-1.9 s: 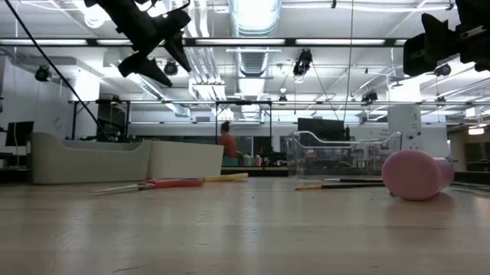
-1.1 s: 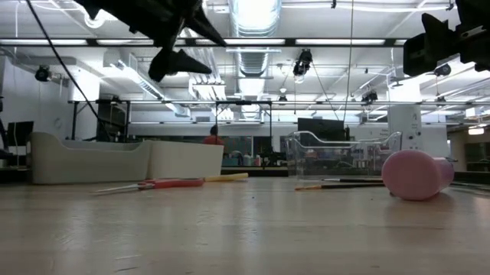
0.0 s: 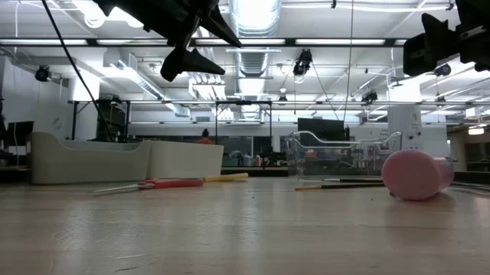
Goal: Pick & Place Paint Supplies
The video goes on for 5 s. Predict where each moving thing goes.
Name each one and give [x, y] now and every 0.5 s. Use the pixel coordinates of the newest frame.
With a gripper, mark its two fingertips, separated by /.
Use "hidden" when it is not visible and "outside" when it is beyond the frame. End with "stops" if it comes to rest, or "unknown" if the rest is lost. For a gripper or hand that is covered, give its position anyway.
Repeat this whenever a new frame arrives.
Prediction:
pink paint bottle: [418, 175] [418, 175] [418, 175] [418, 175] [418, 175] [418, 175] [418, 175] [418, 175] [418, 175] [417, 172] [401, 155]
robot's right gripper: outside/[426, 17] outside/[414, 18] outside/[407, 0] outside/[394, 7] [395, 8]/[382, 31] [425, 8]/[391, 27] [438, 82]/[404, 91] [460, 120]/[408, 125] [458, 167]/[405, 161] [455, 183]/[402, 175] [444, 178]/[405, 172]

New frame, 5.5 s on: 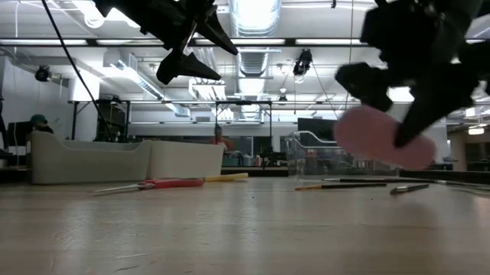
pink paint bottle: [384, 138] [295, 133] [240, 135] [234, 150] [228, 164] [227, 171] stops
robot's right gripper: [392, 138]/[362, 133] [277, 112]/[265, 100] [223, 150]/[214, 134] [218, 172]/[211, 157] [218, 175]/[213, 156] [232, 142]/[224, 128] [286, 66]/[275, 72] [361, 32]/[341, 54] [384, 30]/[364, 57] [380, 43]/[363, 67] [380, 48]/[362, 71]

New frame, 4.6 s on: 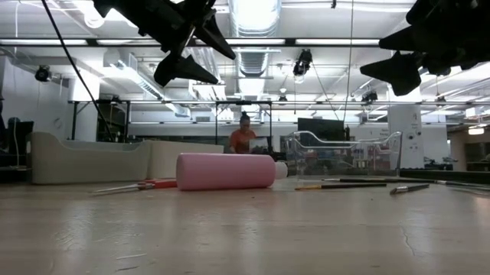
pink paint bottle: [229, 171] [227, 171] [229, 171] [227, 171] [227, 171] [228, 171] [228, 171] [227, 171] [227, 167] [209, 152] [164, 118]
robot's left gripper: [218, 81]/[234, 57] [219, 80]/[237, 53] [222, 71]/[230, 39] [210, 66]/[222, 39] [223, 97]/[240, 78] [224, 138]/[241, 130] [227, 165]/[242, 165] [221, 180]/[233, 183] [223, 180]/[231, 182] [220, 144]/[230, 143] [170, 94]/[180, 93]

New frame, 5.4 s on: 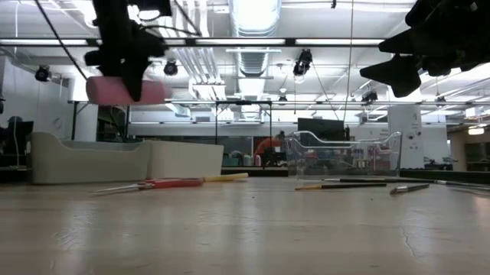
pink paint bottle: [128, 91] [106, 115] [83, 140] [82, 147] [84, 152] stops
robot's left gripper: [125, 102]/[136, 102] [87, 124]/[100, 126] [79, 148]/[93, 151] [76, 147]/[96, 151] [99, 124]/[120, 124] [131, 109]/[150, 103] [151, 99]/[169, 86] [189, 75]/[203, 57] [204, 26]/[209, 4] [191, 12]/outside [191, 15]/outside

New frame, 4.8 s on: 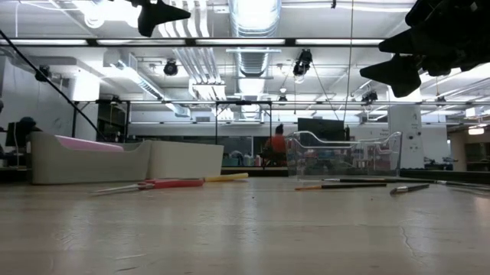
robot's left gripper: [191, 15]/outside [191, 16]/outside [190, 19]/outside [184, 34]/[187, 12] [175, 50]/[178, 30] stops
robot's right gripper: [380, 48]/[362, 72] [380, 48]/[362, 72] [380, 48]/[362, 71] [381, 67]/[360, 56] [365, 43]/[355, 55] [366, 76]/[350, 82] [337, 117]/[320, 121] [324, 164]/[306, 164] [327, 189]/[307, 188] [326, 192]/[308, 190] [324, 196]/[315, 194]

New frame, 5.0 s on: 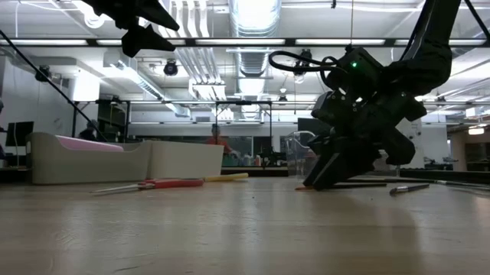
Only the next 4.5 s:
black paintbrush with gold ferrule: [341, 186] [345, 186] [348, 186] [346, 176] [331, 154] [276, 103] [241, 108] [214, 118] [194, 120] [188, 127]
robot's right gripper: [324, 196]/[315, 194] [321, 196]/[321, 196] [319, 190]/[319, 190] [317, 180]/[317, 180] [301, 149]/[301, 149] [247, 96]/[247, 97] [216, 102]/[216, 102] [192, 112]/[192, 112] [173, 112]/[173, 112] [167, 119]/[167, 119]

